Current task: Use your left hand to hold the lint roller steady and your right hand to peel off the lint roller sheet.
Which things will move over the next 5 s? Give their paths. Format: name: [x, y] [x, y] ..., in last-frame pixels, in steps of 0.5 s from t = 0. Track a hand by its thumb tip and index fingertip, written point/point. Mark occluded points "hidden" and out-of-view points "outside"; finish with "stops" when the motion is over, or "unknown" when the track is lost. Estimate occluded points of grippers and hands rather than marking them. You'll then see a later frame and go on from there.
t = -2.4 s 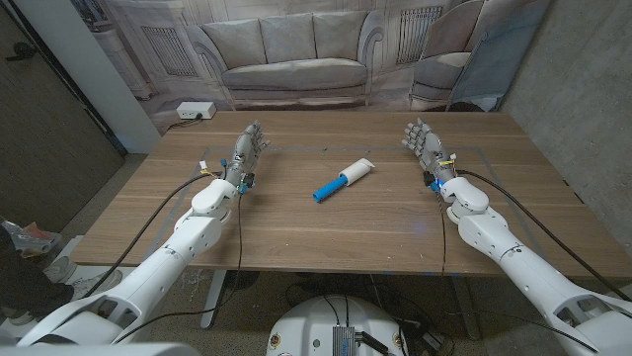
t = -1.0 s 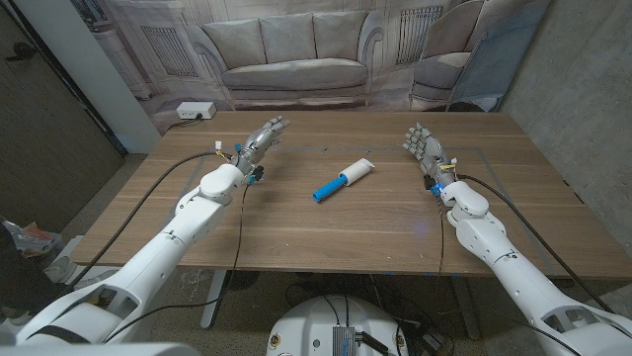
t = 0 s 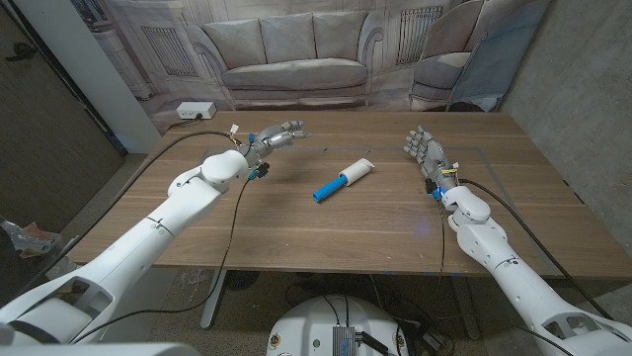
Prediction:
left robot hand: [291, 142]/[304, 130] [297, 151]/[316, 142] [299, 157]/[324, 151] [298, 160]/[323, 158] [298, 163]/[322, 165] [298, 165]/[322, 171] [302, 169]/[323, 175] [307, 171]/[326, 180] [313, 173]/[329, 185] stops
right robot hand: [420, 127]/[411, 133] [420, 129]/[411, 133] [422, 130]/[413, 134] [423, 131]/[413, 136] [424, 132]/[414, 137] [427, 133]/[415, 138] [429, 136]/[416, 140] [430, 137]/[417, 141] [432, 139]/[417, 143] [434, 139]/[419, 143] [437, 139]/[421, 142]

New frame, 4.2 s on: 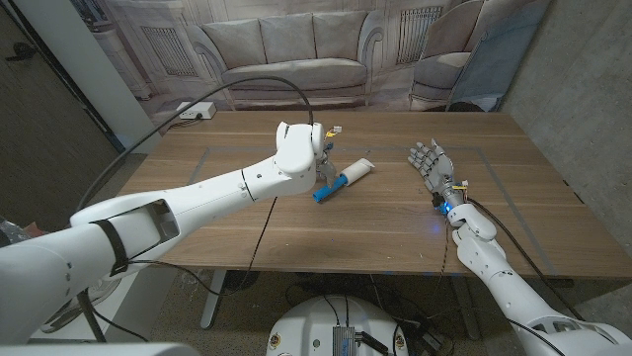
lint roller with blue handle: [344, 180] [344, 180] [344, 180] [344, 180] [344, 180] [344, 180] [344, 180] [344, 181] [346, 182] [348, 173] [349, 155]
white lint roller sheet: [357, 170] [357, 170] [357, 170] [357, 170] [357, 170] [357, 170] [358, 170] [359, 172] [361, 173] [363, 165] [363, 145]
left robot hand: [315, 174]/[330, 187] [315, 176]/[327, 187] [320, 179]/[316, 181] [330, 183]/[302, 174] [334, 184]/[305, 177] [337, 185]/[312, 178] [339, 187]/[324, 177] [342, 189]/[337, 175] [344, 191]/[342, 176] [345, 187]/[344, 173] [343, 175]/[345, 163]
right robot hand: [433, 139]/[418, 143] [436, 139]/[420, 143] [439, 138]/[421, 141] [442, 136]/[423, 139] [443, 136]/[423, 139] [444, 135]/[424, 138] [445, 134]/[424, 137] [446, 133]/[424, 136] [446, 133]/[424, 135] [443, 134]/[421, 136] [438, 135]/[418, 138]

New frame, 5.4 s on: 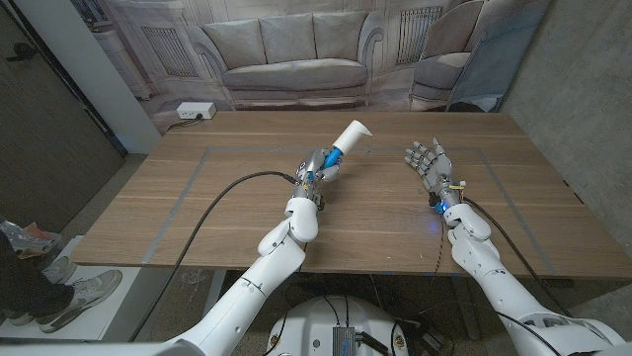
white lint roller sheet: [351, 136] [341, 133] [341, 133] [345, 132] [349, 132] [354, 136] [358, 137] [361, 140] stops
left robot hand: [337, 169]/[338, 159] [330, 166]/[332, 158] [329, 166]/[332, 158] [333, 164]/[335, 157] [335, 163]/[339, 157] [337, 164]/[342, 159] [340, 164]/[345, 161] [342, 165]/[347, 162] stops
right robot hand: [434, 139]/[415, 142] [426, 133]/[410, 139] [413, 120]/[402, 125] [405, 120]/[397, 127] [399, 124]/[393, 134] [392, 126]/[388, 138] [385, 127]/[383, 141] [379, 132]/[379, 142] [376, 132]/[375, 142] stops

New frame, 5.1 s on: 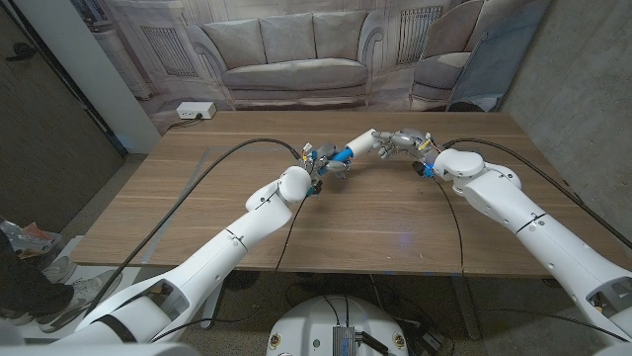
lint roller with blue handle: [349, 150] [348, 150] [347, 150] [343, 147] [337, 143] [332, 139] [327, 136] stops
white lint roller sheet: [363, 142] [363, 142] [362, 142] [357, 138] [353, 133] [350, 130] [349, 129] [353, 130] [358, 131] [366, 134] [373, 137]
left robot hand: [346, 167]/[351, 163] [344, 167]/[348, 163] [342, 166]/[346, 162] [339, 162]/[342, 159] [333, 159]/[337, 155] [328, 155]/[332, 151] [324, 152]/[327, 148] stops
right robot hand: [372, 134]/[374, 141] [375, 134]/[376, 140] [377, 134]/[378, 139] [377, 132]/[376, 137] [377, 132]/[376, 137] [379, 132]/[378, 137] [382, 133]/[381, 138] [389, 133]/[389, 138] [398, 134]/[397, 139] [408, 136]/[407, 141] [416, 141]/[415, 145]

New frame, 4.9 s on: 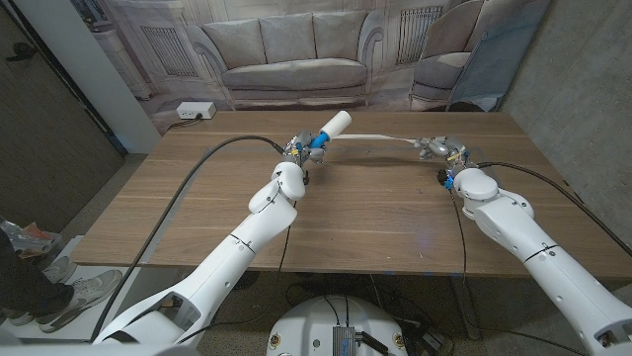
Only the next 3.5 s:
white lint roller sheet: [372, 136] [377, 139] [381, 140] [400, 153] [413, 156] [414, 155] [414, 150] [414, 144]
right robot hand: [415, 140]/[414, 144] [423, 143]/[421, 147] [425, 144]/[424, 148] [427, 145]/[428, 149] [429, 146]/[430, 150] [429, 144]/[429, 149] [432, 131]/[429, 141] [436, 121]/[432, 137]

